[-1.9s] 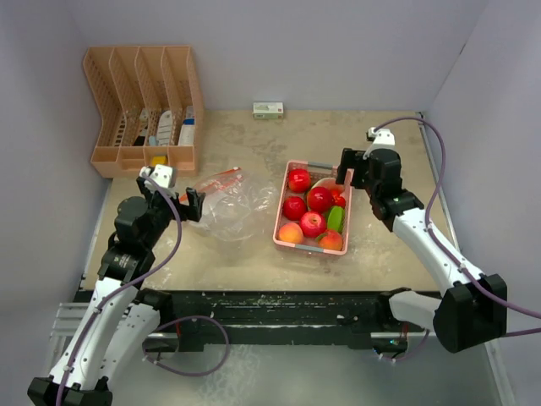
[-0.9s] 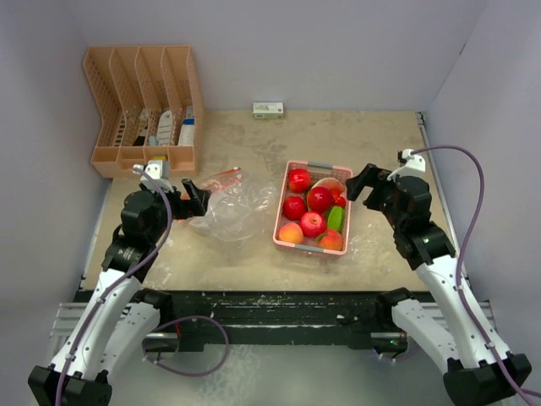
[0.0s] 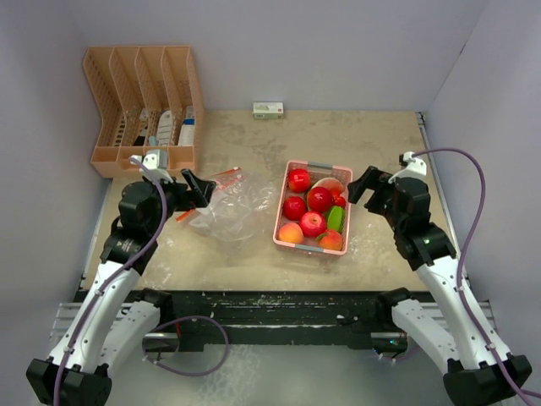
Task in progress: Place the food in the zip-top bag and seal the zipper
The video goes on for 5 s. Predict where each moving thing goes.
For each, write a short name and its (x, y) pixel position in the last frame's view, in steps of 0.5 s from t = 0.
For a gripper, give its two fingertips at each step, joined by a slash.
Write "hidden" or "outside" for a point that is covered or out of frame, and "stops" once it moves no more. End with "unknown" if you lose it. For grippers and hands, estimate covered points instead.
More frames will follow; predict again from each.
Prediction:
clear zip-top bag with orange zipper: (232, 203) (232, 203) (232, 203) (232, 203) (232, 203) (232, 203) (234, 204) (237, 205) (236, 197) (229, 183) (240, 195)
robot's left gripper: (188, 184)/(214, 182) (194, 184)/(220, 184) (220, 189)/(247, 195) (187, 197)/(216, 193) (173, 210)/(200, 197) (182, 187)/(207, 178) (196, 185)/(220, 184) (213, 190)/(220, 191) (212, 179)/(212, 179) (206, 174)/(206, 174) (226, 182)/(226, 182)
robot's right gripper: (350, 184)/(378, 192) (343, 186)/(372, 190) (312, 187)/(340, 187) (300, 185)/(328, 183) (279, 182)/(307, 178) (277, 180)/(306, 177) (277, 178)/(306, 175) (279, 179)/(308, 175) (277, 180)/(304, 176) (250, 185)/(274, 179) (234, 156)/(259, 159)

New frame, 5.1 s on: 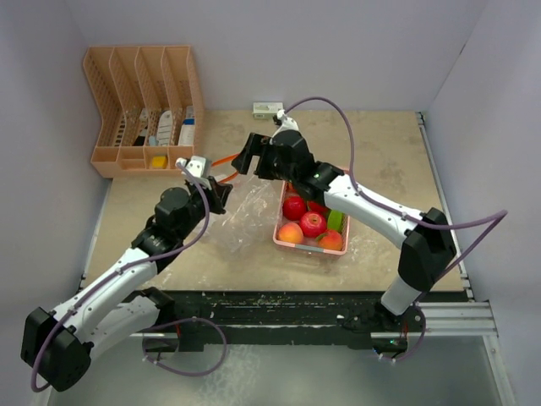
clear zip-top bag with orange zipper: (243, 199) (247, 199) (246, 186) (251, 186) (259, 187) (263, 188) (262, 188) (259, 184) (251, 178) (238, 187) (234, 195)
robot's left gripper: (231, 184)/(231, 184) (239, 189)/(239, 189) (241, 188)/(243, 189) (199, 141)/(232, 158) (233, 159)/(258, 174) (233, 159)/(255, 174) (251, 172)/(272, 185) (259, 179)/(263, 181) (217, 163)/(217, 163) (218, 167)/(218, 167) (229, 181)/(229, 181)
robot's right gripper: (233, 162)/(258, 166) (230, 166)/(252, 170) (248, 170)/(248, 170) (264, 175)/(264, 175) (268, 169)/(268, 169) (272, 170)/(272, 170) (269, 171)/(269, 171) (272, 168)/(272, 168) (285, 163)/(285, 163) (254, 178)/(281, 167) (291, 175)/(321, 175)

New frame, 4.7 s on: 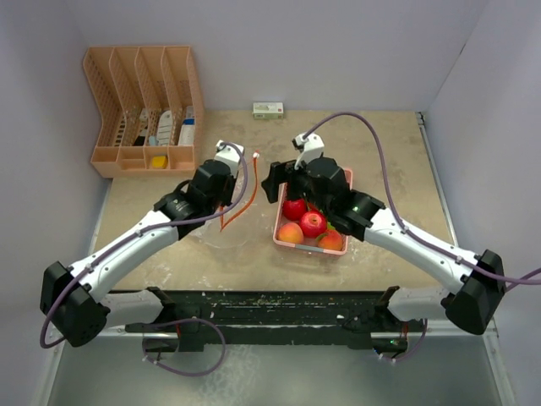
clear zip-top bag with orange zipper: (233, 195) (234, 194) (234, 193) (234, 193) (234, 193) (239, 193) (244, 192) (244, 189) (243, 193) stops
red-yellow pomegranate: (320, 199) (320, 199) (319, 199) (319, 198) (306, 186) (263, 187) (260, 180) (257, 185) (244, 205) (238, 210) (237, 210)
robot's left gripper: (227, 184)/(227, 184) (229, 181)/(229, 181) (229, 182)/(229, 182) (228, 182)/(228, 182) (228, 183)/(228, 183) (234, 185)/(234, 185) (244, 182)/(244, 182) (251, 181)/(251, 181) (251, 185)/(251, 185) (244, 186)/(244, 186) (243, 186)/(243, 186)
robot's right gripper: (263, 182)/(292, 173) (300, 185)/(329, 187) (303, 198)/(332, 199) (307, 201)/(331, 202) (291, 187)/(316, 184) (247, 201)/(261, 187) (246, 187)/(264, 174) (254, 189)/(279, 178) (263, 186)/(291, 175) (292, 196)/(323, 195) (296, 220)/(324, 221)

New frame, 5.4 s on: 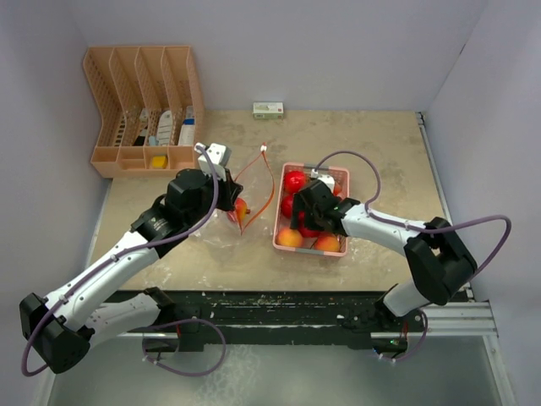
red-yellow pomegranate: (237, 210) (237, 210) (237, 210) (234, 210) (230, 211) (227, 212) stops
pinkish-red apple: (309, 225) (309, 212) (284, 194) (257, 186) (252, 194) (243, 210) (241, 212) stops
glossy red tomato: (295, 182) (293, 183) (293, 183) hidden (293, 184) hidden (294, 184) (294, 184) (297, 181) (294, 180) (272, 188)
watermelon slice: (323, 193) (322, 194) hidden (317, 201) (316, 201) (316, 201) (316, 201) (315, 202) (314, 203) (314, 204) hidden
robot's right gripper: (294, 224)/(321, 225) (300, 213)/(324, 214) (269, 189)/(286, 178) (243, 182)/(263, 173) (245, 180)/(272, 173) (268, 165)/(298, 160) (290, 169)/(319, 171) (285, 183)/(312, 181) (287, 186)/(311, 183) (291, 168)/(315, 167) (270, 188)/(290, 175)

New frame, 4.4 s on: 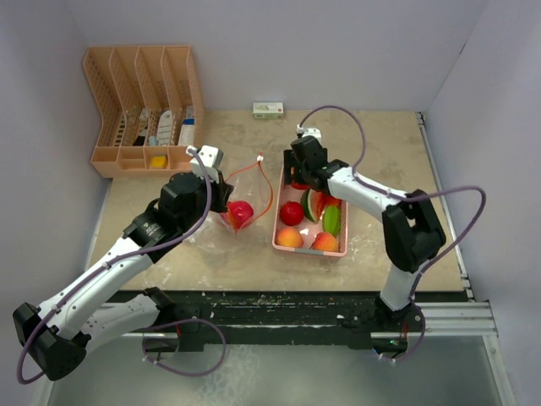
clear zip-top bag with orange zipper: (236, 201) (235, 203) (235, 204) (235, 206) (236, 209) (238, 202) (241, 192) (247, 181) (242, 185) (238, 190) (233, 197)
clear zip-top bag with orange zipper: (217, 222) (217, 222) (217, 222) (217, 222) (217, 222) (218, 222) (219, 222) (219, 224) (214, 233) (211, 238) (211, 239)
red-yellow pomegranate: (227, 213) (227, 214) (226, 215) (225, 216) (223, 216) (231, 211) (242, 203) (256, 193) (241, 207) (228, 216) (220, 216)
pinkish-red apple: (240, 213) (239, 214) (238, 215) (238, 217) (237, 218) (241, 212) (247, 203) (252, 196) (240, 203) (233, 209) (234, 211)
glossy red tomato: (300, 178) (278, 186) (256, 194) (251, 202) (249, 210) (248, 204) (246, 192) (244, 186) (241, 187) (238, 189) (234, 192)
robot's left gripper: (232, 186)/(232, 186) (231, 186)/(231, 186) (233, 187)/(233, 187) (231, 188)/(231, 188) (233, 189)/(233, 189) (233, 189)/(233, 189) (231, 188)/(231, 188) (217, 175)/(217, 175) (206, 170)/(206, 170) (221, 177)/(221, 177) (222, 180)/(222, 180)
robot's right gripper: (289, 176)/(312, 174) (287, 177)/(309, 169) (243, 199)/(261, 186) (239, 188)/(265, 174) (263, 190)/(290, 181) (266, 209)/(286, 203) (264, 199)/(264, 199) (255, 168)/(255, 168) (264, 169)/(264, 169) (265, 183)/(281, 177) (279, 195)/(306, 190)

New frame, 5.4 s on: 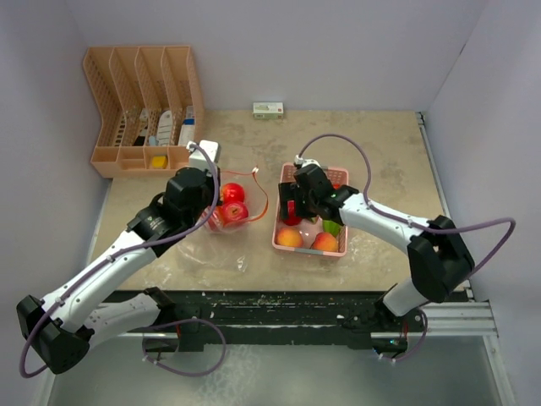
red-yellow pomegranate: (292, 213) (292, 212) (294, 202) (285, 194) (255, 190) (245, 206) (243, 216) stops
watermelon slice: (313, 204) (316, 202) (317, 204) (317, 206) hidden hidden (316, 206) (317, 204) (318, 203) (313, 199) (305, 194)
robot's right gripper: (281, 213)/(308, 210) (280, 214)/(304, 211) (284, 213)/(305, 211) (275, 197)/(294, 189) (241, 203)/(258, 192) (232, 190)/(257, 177) (273, 176)/(304, 173) (314, 183)/(341, 187) (319, 187)/(344, 191) (314, 186)/(336, 188) (302, 179)/(326, 179)

